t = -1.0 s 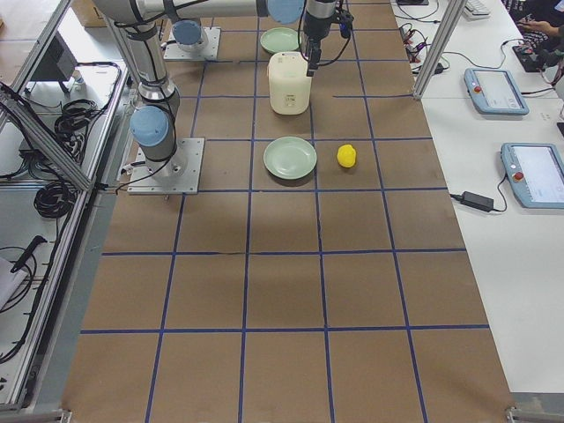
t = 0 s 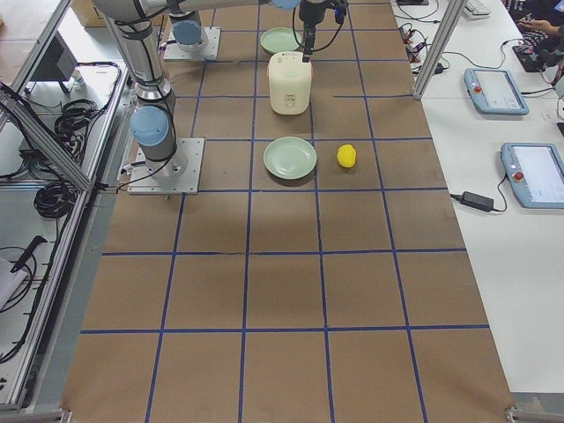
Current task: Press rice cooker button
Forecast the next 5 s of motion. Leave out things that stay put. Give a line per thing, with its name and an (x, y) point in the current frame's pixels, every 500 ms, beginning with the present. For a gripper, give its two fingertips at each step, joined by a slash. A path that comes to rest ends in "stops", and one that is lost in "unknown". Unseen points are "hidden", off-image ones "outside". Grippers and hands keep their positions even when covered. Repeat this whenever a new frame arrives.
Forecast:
cream rice cooker lid: (289, 65) (289, 65) (289, 65) (289, 65) (289, 65) (289, 65) (289, 65) (289, 65) (289, 63) (289, 53) (289, 43)
black robot gripper: (304, 62)/(307, 62) (298, 53)/(301, 53) (295, 51)/(298, 51) (299, 65)/(301, 65) (297, 69)/(299, 69) (295, 72)/(297, 72) (293, 74)/(296, 74) (292, 75)/(295, 75) (293, 75)/(296, 75) (301, 68)/(304, 68) (309, 62)/(312, 62)

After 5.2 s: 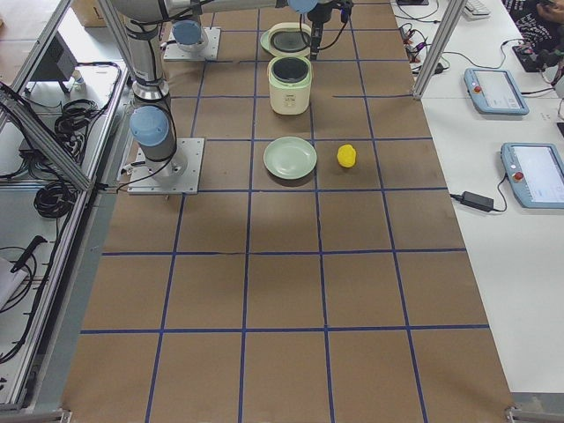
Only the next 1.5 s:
black robot gripper: (312, 60)/(315, 60) (314, 65)/(316, 65) (315, 69)/(318, 69) (316, 71)/(319, 71)

